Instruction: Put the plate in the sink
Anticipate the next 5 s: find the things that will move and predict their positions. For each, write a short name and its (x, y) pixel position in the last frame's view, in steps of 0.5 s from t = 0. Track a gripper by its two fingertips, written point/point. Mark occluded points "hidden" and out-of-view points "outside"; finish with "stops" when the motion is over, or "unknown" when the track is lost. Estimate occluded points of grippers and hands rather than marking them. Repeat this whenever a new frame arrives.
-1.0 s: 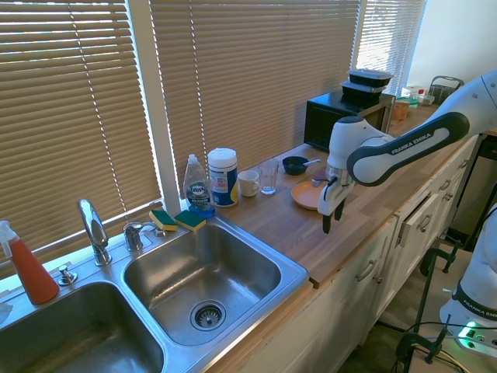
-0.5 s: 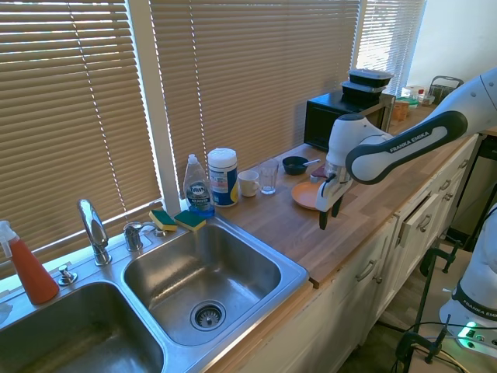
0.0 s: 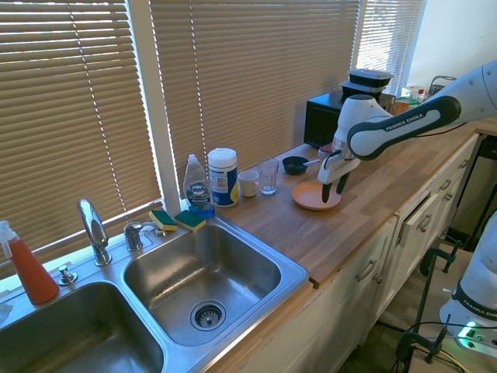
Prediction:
orange plate: (316, 196) (316, 196) (316, 196) (316, 196) (315, 196) (314, 197) (313, 198) (311, 198) (309, 201) (302, 205) (281, 198)
gripper: (337, 194)/(324, 202) (343, 183)/(329, 189) (341, 185)/(328, 189) (331, 188)/(320, 192) (323, 191)/(313, 195) (321, 191)/(313, 195) (320, 193)/(314, 195) (319, 194)/(318, 195) (316, 198)/(316, 198) (312, 201)/(312, 201) (297, 193)/(297, 193)

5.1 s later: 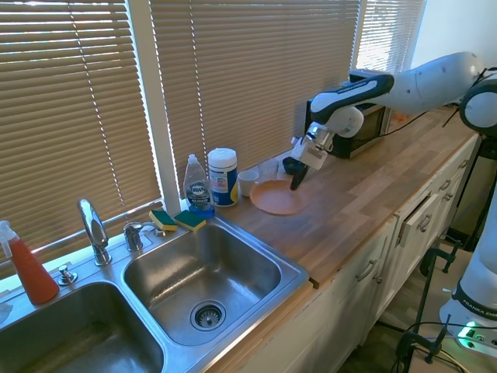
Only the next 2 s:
orange plate: (278, 197) (255, 206) (223, 232) (206, 277) (205, 297)
gripper: (294, 192)/(294, 192) (271, 200)/(271, 200) (240, 215)/(240, 215) (219, 257)/(219, 257) (219, 275)/(219, 275)

